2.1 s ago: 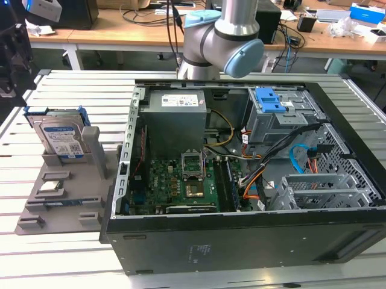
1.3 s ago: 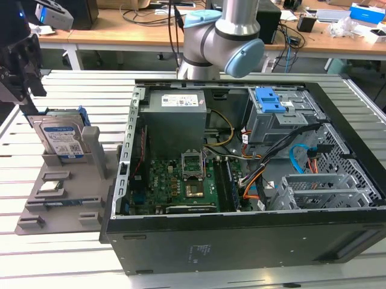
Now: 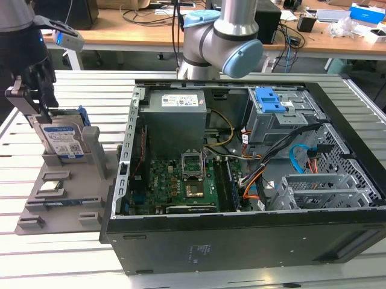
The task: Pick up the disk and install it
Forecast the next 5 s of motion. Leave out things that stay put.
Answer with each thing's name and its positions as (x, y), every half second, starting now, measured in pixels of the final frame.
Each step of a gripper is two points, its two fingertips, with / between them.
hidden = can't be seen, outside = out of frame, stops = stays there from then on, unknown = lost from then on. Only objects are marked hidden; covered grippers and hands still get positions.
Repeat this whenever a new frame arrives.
hard disk in blue caddy: (62, 135) (62, 135) (62, 135) (62, 135) (62, 134) (62, 134) (62, 134) (62, 133) (61, 131) (59, 127) (57, 123)
robot gripper: (45, 123)/(52, 107) (48, 129)/(55, 113) (50, 132)/(57, 117) (52, 135)/(59, 120) (53, 134)/(58, 123) (54, 132)/(56, 126) (54, 132)/(56, 126) (53, 131)/(56, 125) (52, 129)/(55, 123) (50, 126)/(53, 119) (48, 121)/(51, 115)

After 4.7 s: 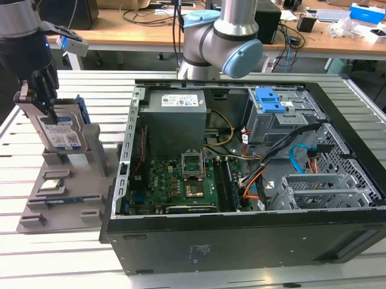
hard disk in blue caddy: (59, 125) (57, 121) (55, 117) (53, 113) (51, 109) (49, 105) (48, 99) (46, 94) (44, 88) (43, 83) (42, 77)
robot gripper: (49, 124)/(52, 117) (48, 119)/(50, 113) (46, 115)/(48, 108) (44, 110)/(47, 103) (42, 105)/(45, 99) (40, 100)/(43, 94) (38, 94)/(41, 88) (36, 88)/(39, 82) (34, 82)/(37, 76) (32, 76)/(35, 70) (30, 70)/(33, 64)

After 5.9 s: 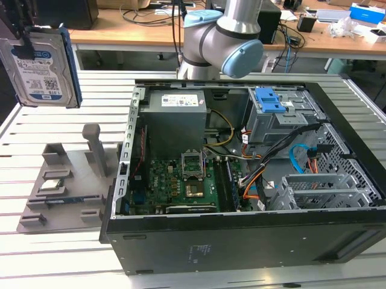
hard disk in blue caddy: (39, 67) (37, 60) (36, 55) (33, 48) (29, 39) (24, 26) (23, 22) (23, 22) (33, 22) (46, 22) (60, 23)
robot gripper: (26, 59)/(30, 54) (24, 52)/(27, 47) (21, 47)/(25, 42) (18, 38)/(21, 33) (13, 26)/(17, 22) (7, 11)/(11, 8) (5, 5)/(9, 2) (5, 5)/(10, 2) (17, 6)/(21, 2) (31, 6)/(34, 3) (48, 7)/(51, 3)

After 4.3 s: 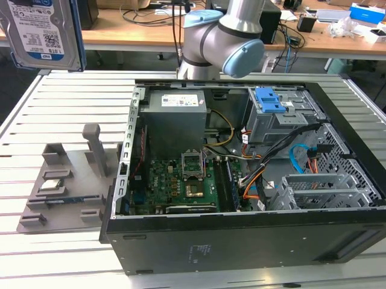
hard disk in blue caddy: (40, 22) (54, 23) (68, 23) (81, 23) (93, 23) (108, 24) (126, 24) (144, 24) (162, 25) (180, 25) (193, 25)
robot gripper: (24, 6)/(27, 2) (41, 6)/(44, 3) (57, 7)/(60, 3) (71, 7)/(73, 3) (83, 8)/(85, 3) (100, 8)/(101, 4) (119, 9)/(120, 4) (139, 9)/(140, 4) (158, 10)/(159, 5) (177, 11)/(177, 6) (191, 11)/(190, 6)

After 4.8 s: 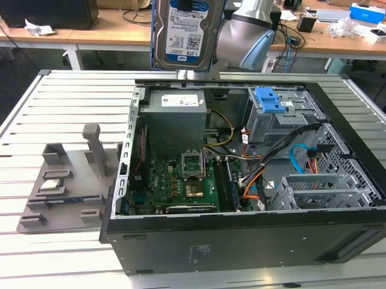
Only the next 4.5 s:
hard disk in blue caddy: (186, 25) (202, 26) (214, 26) (227, 27) (240, 27) (252, 27) (263, 28) (266, 29) (268, 31) (269, 32)
robot gripper: (184, 11)/(183, 6) (202, 11)/(201, 7) (216, 12)/(214, 7) (229, 12)/(227, 8) (242, 13)/(240, 8) (255, 14)/(252, 9) (268, 14)/(265, 10) (271, 16)/(268, 11) (273, 17)/(270, 13) (274, 19)/(271, 14)

